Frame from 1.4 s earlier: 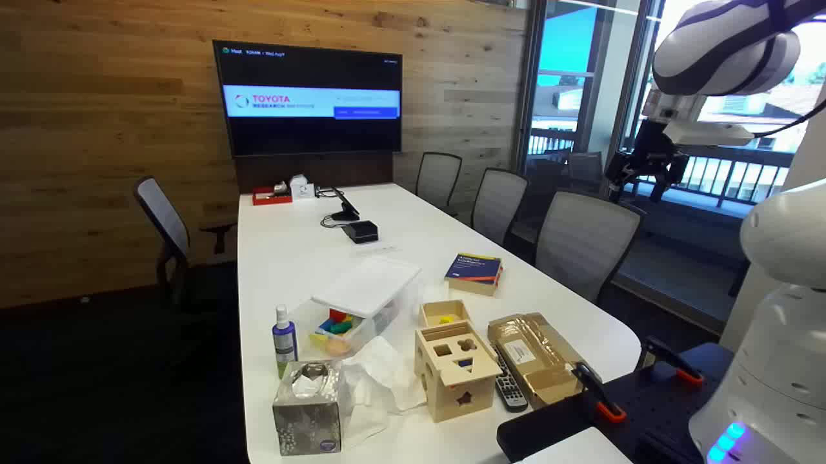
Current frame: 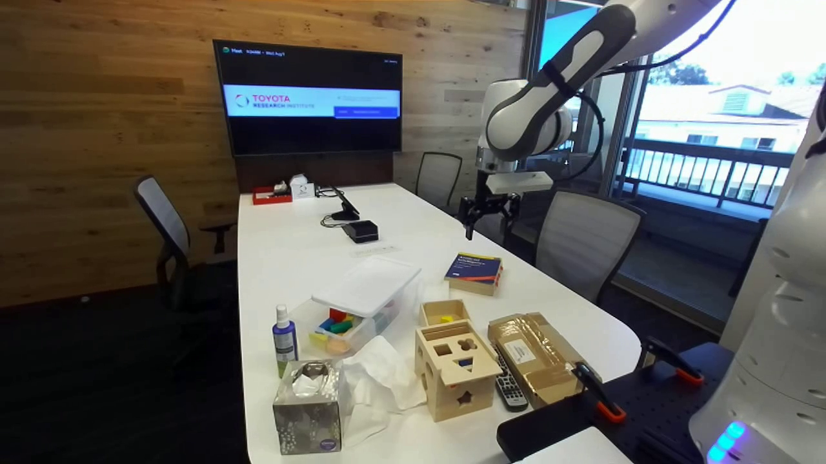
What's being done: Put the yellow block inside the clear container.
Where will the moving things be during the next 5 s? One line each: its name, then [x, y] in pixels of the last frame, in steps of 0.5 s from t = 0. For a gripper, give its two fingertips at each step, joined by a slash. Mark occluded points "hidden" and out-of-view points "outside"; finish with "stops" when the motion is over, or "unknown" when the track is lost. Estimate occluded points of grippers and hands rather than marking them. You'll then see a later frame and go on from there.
yellow block: [447, 321] [447, 321] [447, 321] [447, 321] [447, 321] [447, 321] [447, 321] [443, 313] [422, 303] [394, 295] [365, 286]
gripper: [501, 233]/[470, 237] [483, 272]/[453, 275] [464, 299]/[435, 299] [465, 310]/[436, 311] [462, 314]/[434, 315] [462, 319]/[435, 320] [452, 325]/[441, 326] [447, 317]/[441, 317] [442, 278]/[436, 279] [405, 252]/[400, 255] [366, 273]/[363, 276]

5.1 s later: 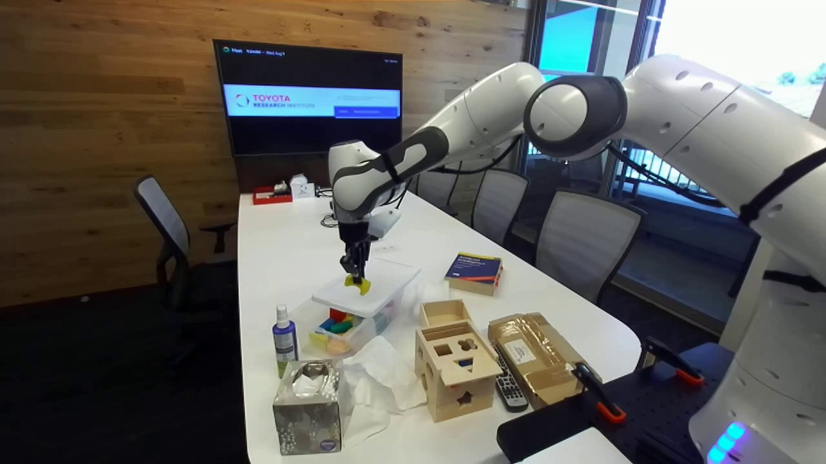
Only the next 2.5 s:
yellow block: [357, 284] [353, 300] [350, 313] [335, 340] [329, 346] [328, 347]
gripper: [360, 279]/[357, 282] [353, 295]/[352, 298] [351, 308]/[350, 311] [343, 310]/[342, 315] [347, 290]/[345, 303] [388, 239]/[379, 252]

